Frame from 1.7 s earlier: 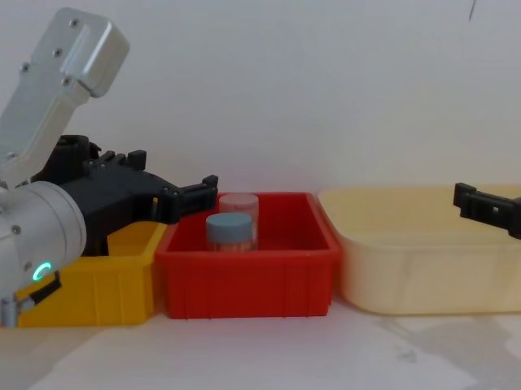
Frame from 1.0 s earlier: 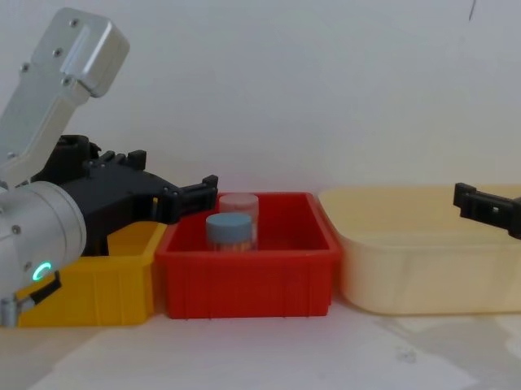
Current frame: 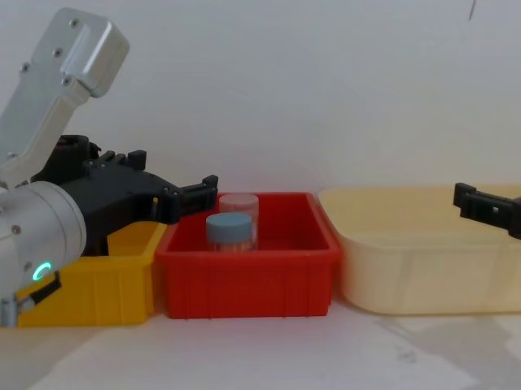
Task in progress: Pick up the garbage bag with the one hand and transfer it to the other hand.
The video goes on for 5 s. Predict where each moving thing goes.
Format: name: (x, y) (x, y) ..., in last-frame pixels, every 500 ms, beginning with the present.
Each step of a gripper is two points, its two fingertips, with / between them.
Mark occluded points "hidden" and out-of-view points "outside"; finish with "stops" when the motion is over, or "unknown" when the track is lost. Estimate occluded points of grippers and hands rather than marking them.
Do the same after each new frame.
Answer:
left gripper: (211, 193)/(138, 165) (211, 193)/(138, 165) (211, 193)/(138, 165) (211, 193)/(138, 165) (209, 191)/(137, 163) (195, 168)/(119, 143) (140, 152)/(68, 135) (64, 147)/(2, 143) (33, 148)/(1, 146) (21, 153)/(0, 151) (42, 165)/(1, 161)
right gripper: (460, 199)/(519, 193) (460, 199)/(519, 193) (460, 199)/(519, 193) (460, 199)/(519, 193) (459, 199)/(519, 192) (436, 184)/(507, 176) (380, 166)/(456, 155) (312, 150)/(386, 137) (273, 151)/(346, 134) (246, 157)/(318, 137) (242, 169)/(312, 147)

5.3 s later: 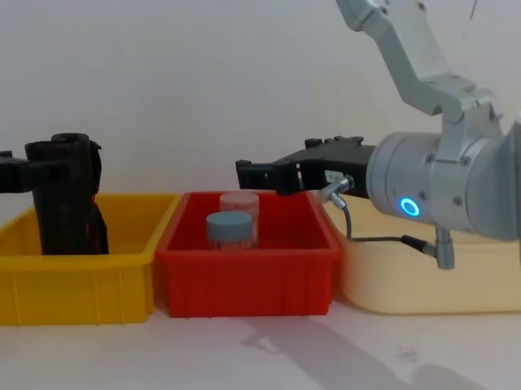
black garbage bag roll: (64, 221) (64, 221) (68, 219) (71, 219) (71, 219) (72, 219) (72, 219) (72, 219) (73, 219) (75, 219) (78, 219)
left gripper: (62, 174)/(3, 165) (101, 179)/(39, 173) (116, 181)/(50, 176) (121, 182)/(55, 177) (122, 182)/(56, 177) (123, 182)/(57, 177) (123, 182)/(57, 177) (123, 182)/(57, 177) (122, 182)/(58, 177) (121, 181)/(62, 177) (117, 181)/(69, 177)
right gripper: (242, 175)/(310, 152) (243, 181)/(309, 158) (225, 183)/(292, 164) (186, 179)/(252, 166) (185, 192)/(251, 176) (183, 205)/(250, 186) (183, 218)/(247, 198) (187, 226)/(241, 208) (193, 232)/(235, 217) (198, 237)/(229, 225) (201, 241)/(225, 230)

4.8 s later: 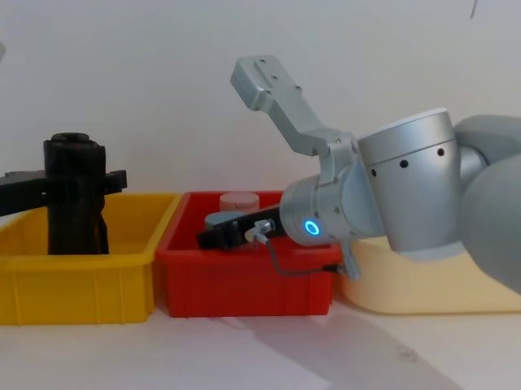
black garbage bag roll: (76, 219) (81, 219) (82, 219) (83, 197) (90, 158) (136, 76) (199, 41) (261, 34) (286, 33) (294, 33) (296, 32)
toothpick jar with blue lid: (228, 253) (228, 253) (228, 253) (227, 235) (229, 201) (269, 120) (344, 79) (436, 82) (502, 134) (504, 217) (501, 235)
left gripper: (120, 181)/(64, 177) (112, 180)/(78, 178) (110, 180)/(80, 178) (112, 157)/(80, 155) (118, 118)/(85, 116) (162, 32)/(129, 32) (220, 1)/(192, 2) (278, 0)/(253, 0) (302, 0)/(276, 0) (309, 0)/(282, 0) (311, 0)/(284, 0)
right gripper: (201, 241)/(225, 230) (201, 241)/(225, 230) (202, 241)/(225, 230) (201, 221)/(225, 211) (204, 185)/(229, 177) (247, 101)/(271, 96) (321, 61)/(345, 59) (408, 67)/(434, 65) (472, 121)/(498, 118) (487, 161)/(515, 156) (481, 158)/(519, 154)

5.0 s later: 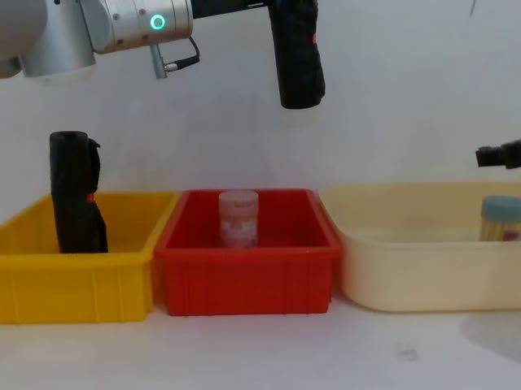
right gripper: (481, 158)/(519, 154) (457, 125)/(505, 124) (409, 83)/(456, 80) (340, 49)/(391, 47) (298, 40)/(347, 36) (279, 47)/(330, 41) (268, 55)/(325, 43) (260, 63)/(321, 46) (260, 66)/(311, 51) (265, 64)/(300, 54) (265, 64)/(298, 55)

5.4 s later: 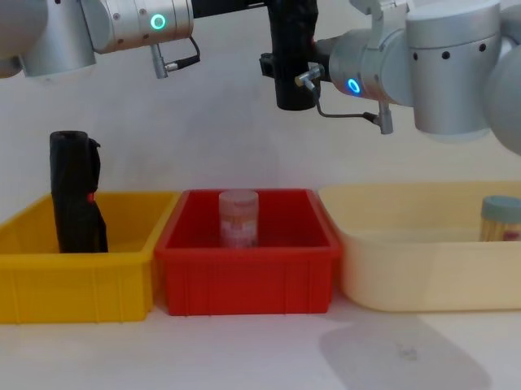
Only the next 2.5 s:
black garbage bag roll: (293, 34) (350, 34) (408, 34) (418, 148) (420, 234) (423, 236)
toothpick jar with blue lid: (501, 235) (501, 235) (501, 235) (508, 236) (513, 238) (514, 238)
right gripper: (265, 65)/(297, 55) (322, 67)/(354, 57) (379, 69)/(411, 60) (420, 80)/(460, 72) (447, 89)/(495, 82) (455, 90)/(509, 83)

